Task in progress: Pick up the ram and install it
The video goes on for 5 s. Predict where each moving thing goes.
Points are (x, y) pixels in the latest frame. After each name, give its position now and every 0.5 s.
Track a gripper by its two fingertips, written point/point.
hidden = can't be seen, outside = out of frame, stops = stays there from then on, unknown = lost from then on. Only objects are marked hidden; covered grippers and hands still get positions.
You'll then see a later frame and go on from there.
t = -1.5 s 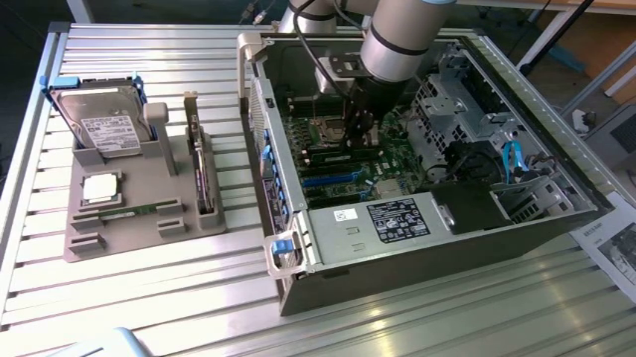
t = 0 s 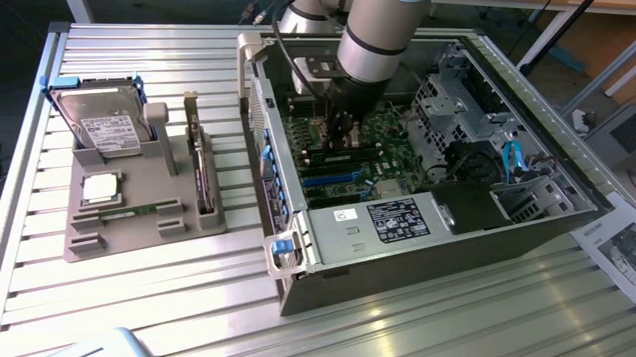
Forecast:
black robot gripper: (329, 151)/(328, 147) (322, 151)/(321, 147) (317, 152)/(316, 148) (316, 152)/(315, 149) (315, 154)/(314, 150) stops

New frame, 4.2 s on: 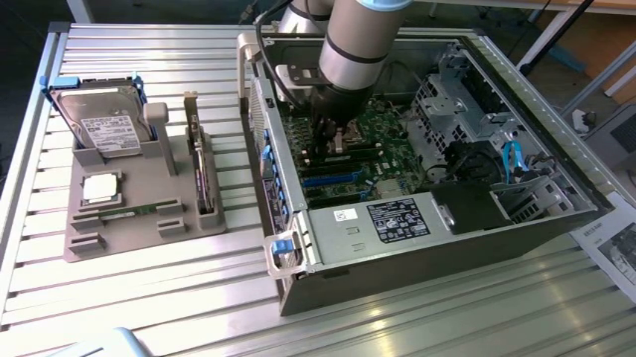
black robot gripper: (314, 157)/(313, 153) (313, 158)/(312, 154) (313, 158)/(312, 154) (314, 156)/(313, 152) (316, 151)/(315, 147) (318, 148)/(317, 144) (320, 145)/(319, 141) (322, 140)/(321, 136) (325, 136)/(324, 132) (327, 133)/(326, 129) (328, 131)/(327, 127)

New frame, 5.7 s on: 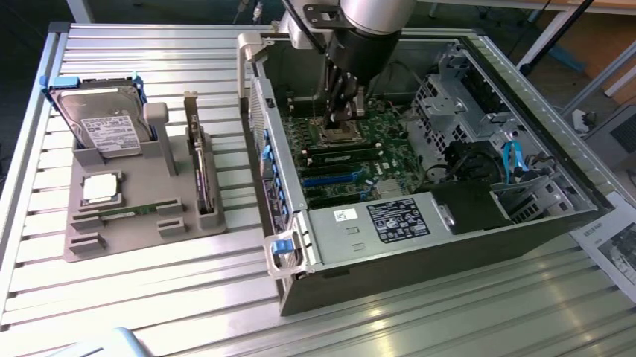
black robot gripper: (331, 127)/(330, 123) (340, 126)/(339, 122) (351, 125)/(350, 121) (362, 124)/(361, 120) (372, 123)/(371, 119) (373, 122)/(372, 118) (375, 122)/(374, 118) (377, 121)/(376, 117) (380, 118)/(379, 114) (386, 109)/(385, 105) (390, 102)/(389, 98)

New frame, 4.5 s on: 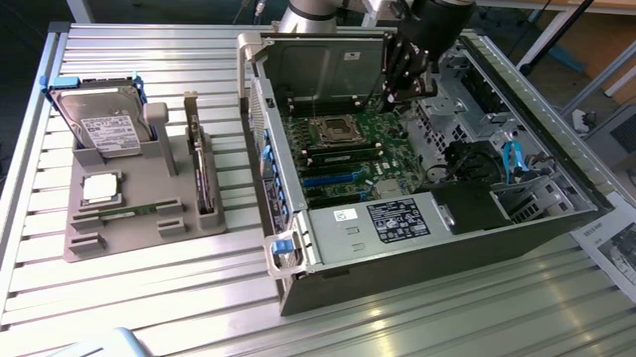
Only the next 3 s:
black robot gripper: (386, 109)/(385, 105) (390, 102)/(389, 98) stops

